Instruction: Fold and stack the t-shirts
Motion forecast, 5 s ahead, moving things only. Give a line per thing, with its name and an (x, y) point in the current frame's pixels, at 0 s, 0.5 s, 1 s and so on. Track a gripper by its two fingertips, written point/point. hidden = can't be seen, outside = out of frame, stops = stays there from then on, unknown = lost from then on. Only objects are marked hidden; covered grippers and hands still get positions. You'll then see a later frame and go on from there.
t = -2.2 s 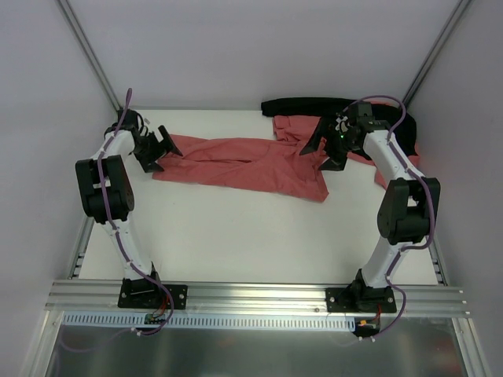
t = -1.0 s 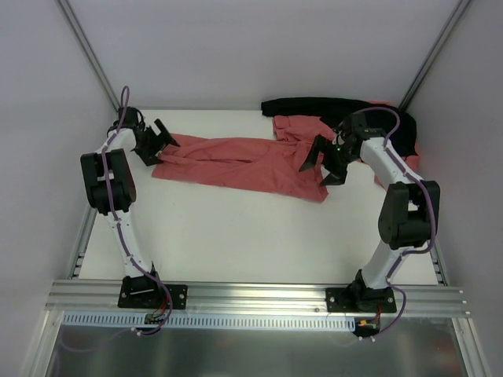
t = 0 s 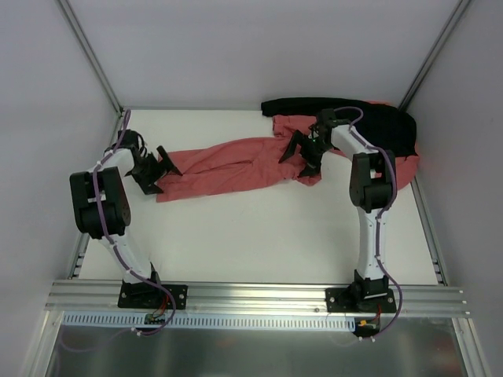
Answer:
sleeve-folded salmon-red t-shirt: (240, 167) (243, 167) (244, 167) (244, 167) (244, 167) (243, 170) (237, 178) (227, 186) (224, 188) stops
robot's left gripper: (163, 190)/(181, 174) (174, 211)/(194, 195) (169, 160)/(190, 149) (175, 164)/(195, 153) (174, 169)/(195, 158) (171, 179)/(192, 169) (170, 195)/(192, 185) (173, 226)/(195, 215) (186, 236)/(208, 225) (198, 225)/(219, 215) (187, 197)/(211, 191)
robot's right gripper: (281, 163)/(298, 176) (283, 154)/(299, 169) (293, 135)/(310, 150) (290, 139)/(306, 154) (289, 150)/(305, 166) (288, 154)/(303, 169) (283, 148)/(297, 164) (268, 137)/(279, 154) (258, 126)/(265, 144) (260, 123)/(270, 139) (251, 117)/(268, 124)

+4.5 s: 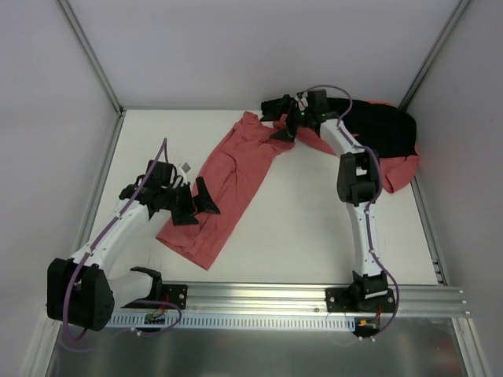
sleeve-folded salmon-red t-shirt: (224, 188) (224, 188) (224, 188) (224, 188) (225, 191) (231, 197) (243, 190) (251, 186) (246, 195) stops
robot's left gripper: (198, 221)/(219, 211) (185, 195)/(209, 189) (180, 210)/(207, 210) (181, 226)/(208, 232) (185, 242)/(211, 250) (198, 257)/(224, 265) (247, 232)/(273, 235) (257, 243)/(283, 246) (236, 263)/(263, 265) (256, 225)/(284, 228) (214, 188)/(242, 188)
robot's right gripper: (261, 120)/(271, 136) (246, 127)/(264, 133) (248, 181)/(271, 183) (262, 173)/(284, 177) (268, 166)/(289, 171) (279, 157)/(298, 165) (281, 166)/(300, 174) (288, 163)/(307, 172) (289, 160)/(308, 169) (288, 159)/(306, 168) (260, 134)/(273, 148)

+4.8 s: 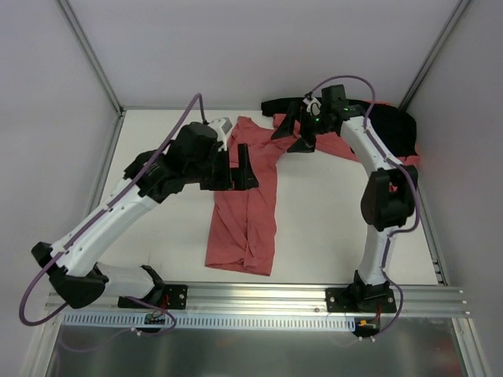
robot's left gripper: (229, 184)/(258, 184) (210, 195)/(239, 196) (228, 178)/(256, 180) (229, 173)/(258, 176) (222, 179)/(251, 180) (218, 180)/(248, 180) (214, 183)/(243, 184) (215, 189)/(241, 190) (215, 240)/(233, 233) (211, 252)/(230, 245) (203, 246)/(224, 242)
robot's right gripper: (272, 139)/(287, 151) (257, 127)/(268, 143) (265, 129)/(276, 145) (270, 138)/(285, 151) (266, 130)/(280, 142) (262, 120)/(274, 133) (265, 112)/(275, 124) (285, 71)/(297, 81) (289, 214)/(308, 223) (292, 234)/(311, 242) (280, 248)/(299, 256)

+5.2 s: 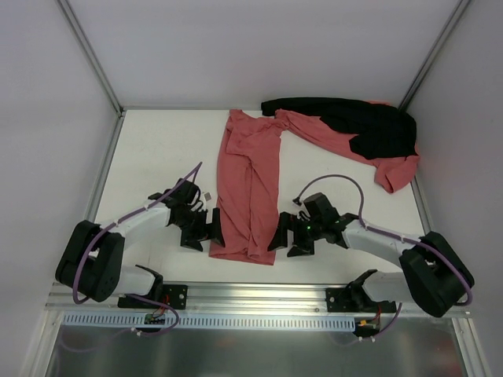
sleeve-folded salmon-red t-shirt: (248, 189) (248, 189) (248, 189) (248, 188) (250, 190) (251, 192) (251, 199) (253, 192) (252, 182) stops
robot's left gripper: (203, 249)/(224, 244) (213, 249)/(231, 243) (218, 251)/(235, 244) (229, 255)/(236, 252) (230, 256)/(231, 255) (231, 257)/(232, 257) (231, 266)/(231, 266) (236, 259)/(237, 258) (242, 215)/(243, 215) (233, 201)/(234, 201) (222, 186)/(243, 175)
robot's right gripper: (268, 249)/(287, 254) (261, 251)/(278, 255) (261, 255)/(271, 257) (266, 257)/(266, 257) (267, 258)/(267, 258) (273, 260)/(273, 260) (283, 268)/(283, 268) (278, 261)/(278, 261) (277, 221)/(277, 221) (272, 198)/(272, 198) (264, 170)/(284, 177)

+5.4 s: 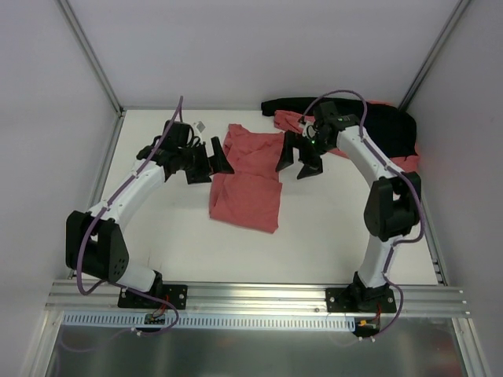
sleeve-folded salmon-red t-shirt: (249, 180) (249, 180) (249, 180) (249, 178) (249, 178) (249, 190) (249, 197) (249, 202) (249, 206) stops
robot's left gripper: (212, 179)/(233, 171) (197, 218)/(222, 211) (204, 218)/(228, 211) (212, 215)/(233, 207) (227, 212)/(228, 211) (227, 221)/(228, 221) (224, 240)/(225, 239) (225, 244)/(226, 243) (217, 245)/(235, 231) (207, 271)/(230, 264) (203, 257)/(228, 258)
robot's right gripper: (277, 171)/(297, 177) (278, 214)/(299, 221) (264, 220)/(284, 228) (253, 218)/(271, 226) (258, 224)/(258, 224) (273, 228)/(273, 228) (280, 243)/(280, 243) (277, 244)/(278, 244) (271, 242)/(293, 248) (281, 256)/(302, 260) (275, 252)/(294, 254)

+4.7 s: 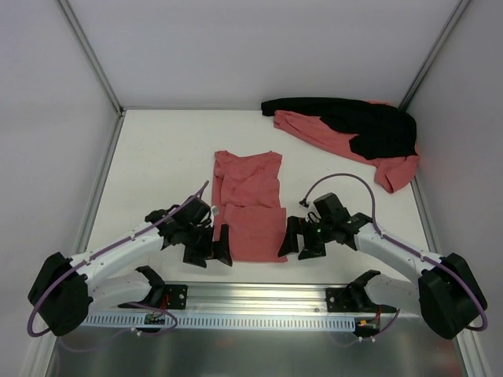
robot's left gripper: (206, 265)/(231, 263) (206, 254)/(232, 257) (217, 255)/(241, 262) (211, 248)/(237, 254) (211, 249)/(237, 256) (209, 253)/(235, 257) (214, 252)/(239, 254) stops
robot's right gripper: (278, 254)/(298, 257) (276, 255)/(294, 257) (274, 266)/(295, 260) (280, 256)/(304, 245) (275, 261)/(298, 251) (270, 261)/(291, 252) (275, 266)/(297, 258) (274, 266)/(296, 258) (271, 258)/(293, 252) (279, 244)/(303, 245) (275, 250)/(299, 252)

